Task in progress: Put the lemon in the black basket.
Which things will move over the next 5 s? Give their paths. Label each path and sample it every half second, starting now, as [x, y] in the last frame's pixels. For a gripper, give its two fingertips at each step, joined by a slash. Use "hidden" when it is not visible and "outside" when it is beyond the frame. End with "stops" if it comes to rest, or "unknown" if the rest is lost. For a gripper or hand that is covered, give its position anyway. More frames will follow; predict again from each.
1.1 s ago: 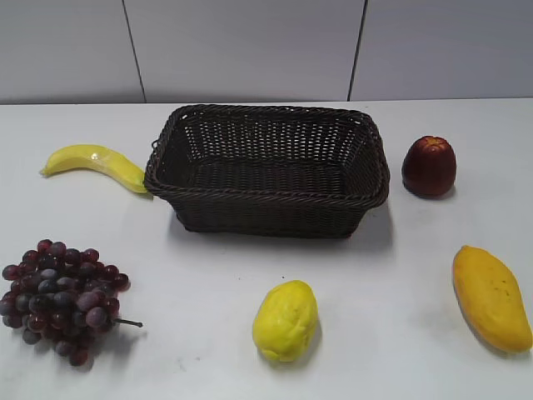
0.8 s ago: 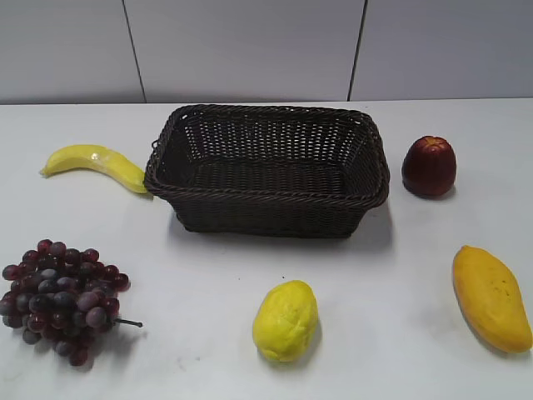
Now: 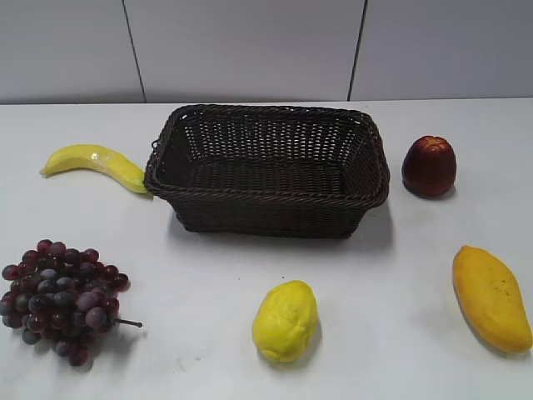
yellow lemon: [285, 321] [285, 321] [285, 321] [282, 321] [271, 319] [275, 281] [294, 219] [312, 161] [311, 176] [307, 175] [305, 176]
robot's left gripper: outside [36, 124]/[77, 128] [209, 250]/[254, 278] [249, 303]/[301, 328] [257, 321]/[304, 343] [250, 235]/[289, 262] [247, 120]/[285, 130] [229, 136]/[271, 146] [111, 47]/[157, 61] outside outside

